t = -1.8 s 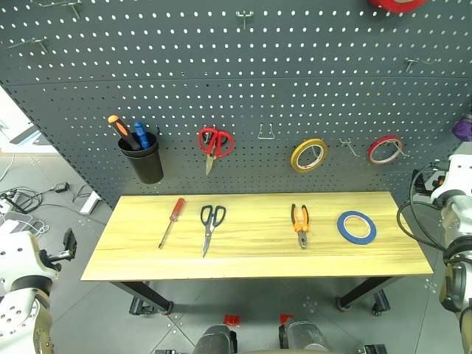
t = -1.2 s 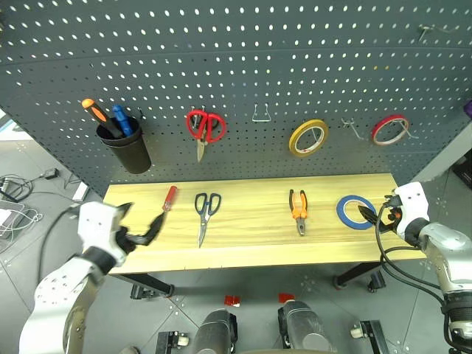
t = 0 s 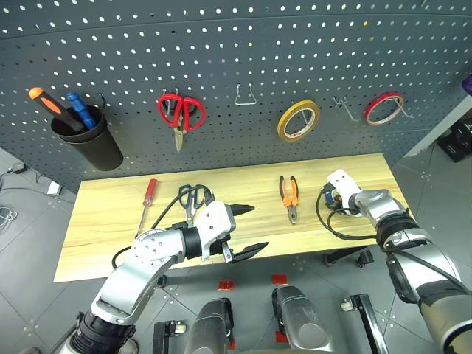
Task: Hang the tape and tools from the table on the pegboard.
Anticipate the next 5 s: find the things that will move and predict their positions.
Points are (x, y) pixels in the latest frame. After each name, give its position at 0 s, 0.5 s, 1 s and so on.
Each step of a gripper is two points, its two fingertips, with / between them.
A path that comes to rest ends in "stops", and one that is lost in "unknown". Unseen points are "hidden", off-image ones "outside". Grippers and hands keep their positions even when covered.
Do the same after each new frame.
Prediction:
blue tape roll: (345, 200) (346, 161) (340, 125) (334, 118) (333, 117) (334, 114) (336, 114) (337, 114) stops
orange and black pliers: (290, 198) (288, 198) (285, 196) (283, 196) (281, 195) (274, 188) (258, 171) (243, 155) (214, 41) (213, 49) (237, 67)
red-handled screwdriver: (147, 205) (146, 205) (142, 207) (140, 208) (137, 207) (136, 207) (136, 206) (136, 204) (136, 204) (137, 203) (141, 201)
left gripper: (269, 243)/(255, 208) (270, 205)/(251, 172) (264, 186)/(243, 156) (245, 204)/(225, 174) (217, 233)/(201, 202) (201, 236)/(184, 207) (187, 215)/(162, 192) (173, 195)/(139, 178) (186, 172)/(152, 158) (204, 165)/(171, 148) (200, 173)/(168, 160)
right gripper: (327, 201)/(342, 192) (325, 174)/(335, 170) (318, 144)/(328, 139) (302, 155)/(316, 151) (280, 185)/(299, 182) (260, 187)/(280, 183) (240, 160)/(258, 154) (221, 132)/(237, 125) (183, 23)/(202, 15) (198, 56)/(215, 48) (211, 99)/(231, 90)

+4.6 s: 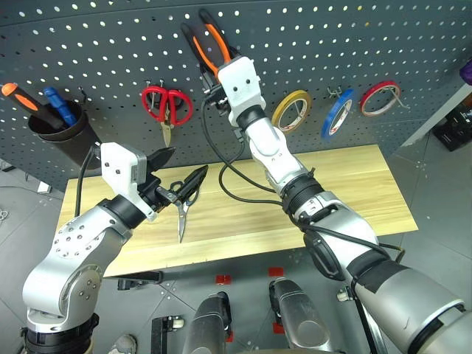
blue tape roll: (338, 114) (341, 115) (343, 116) (345, 116) (346, 116) (345, 115) (344, 114) (344, 114) (344, 114) (340, 112) (355, 102)
orange and black pliers: (214, 56) (243, 70) (265, 80) (268, 80) (265, 80) (264, 80) (266, 78) (267, 78) (266, 78) (261, 76) (272, 61)
blue-handled scissors: (183, 205) (187, 204) (190, 203) (190, 202) (189, 202) (185, 196) (185, 172) (168, 117) (170, 123) (169, 116) (169, 102)
red-handled screwdriver: (137, 203) (142, 201) (145, 199) (145, 198) (143, 199) (142, 199) (141, 198) (141, 198) (140, 198) (136, 198) (135, 190)
left gripper: (208, 165)/(176, 148) (198, 175)/(166, 163) (190, 189)/(156, 182) (191, 207)/(164, 202) (192, 209)/(178, 209) (186, 208)/(178, 207) (184, 192)/(176, 190) (170, 146)/(160, 142) (178, 148)/(163, 142) (149, 180)/(124, 176) (139, 188)/(115, 187)
right gripper: (202, 67)/(219, 59) (214, 107)/(235, 98) (215, 150)/(243, 136) (204, 200)/(223, 172) (200, 207)/(218, 176) (212, 195)/(231, 162) (224, 184)/(245, 145) (216, 162)/(239, 123) (206, 156)/(231, 116) (197, 176)/(222, 146) (177, 190)/(202, 155)

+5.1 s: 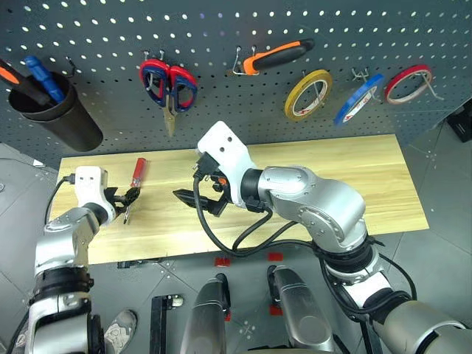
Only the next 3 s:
blue tape roll: (358, 100) (353, 90) (350, 89) (353, 102) (346, 110) (343, 111) (336, 120)
orange and black pliers: (274, 58) (262, 47) (255, 48) (272, 60) (267, 72) (264, 74) (263, 90)
blue-handled scissors: (170, 99) (153, 91) (147, 91) (172, 96) (174, 105) (173, 108) (177, 119)
red-handled screwdriver: (135, 187) (124, 187) (116, 210) (81, 136) (30, 66) (65, 100) (86, 104)
left gripper: (139, 188)/(116, 187) (132, 177)/(120, 176) (125, 199)/(115, 198) (90, 110)/(76, 108) (28, 9)/(6, 12) (44, 21)/(0, 35) (114, 75)/(53, 69)
right gripper: (173, 192)/(198, 155) (175, 194)/(198, 156) (200, 185)/(221, 151) (193, 160)/(214, 118) (184, 137)/(209, 92) (177, 128)/(204, 84) (218, 145)/(244, 112)

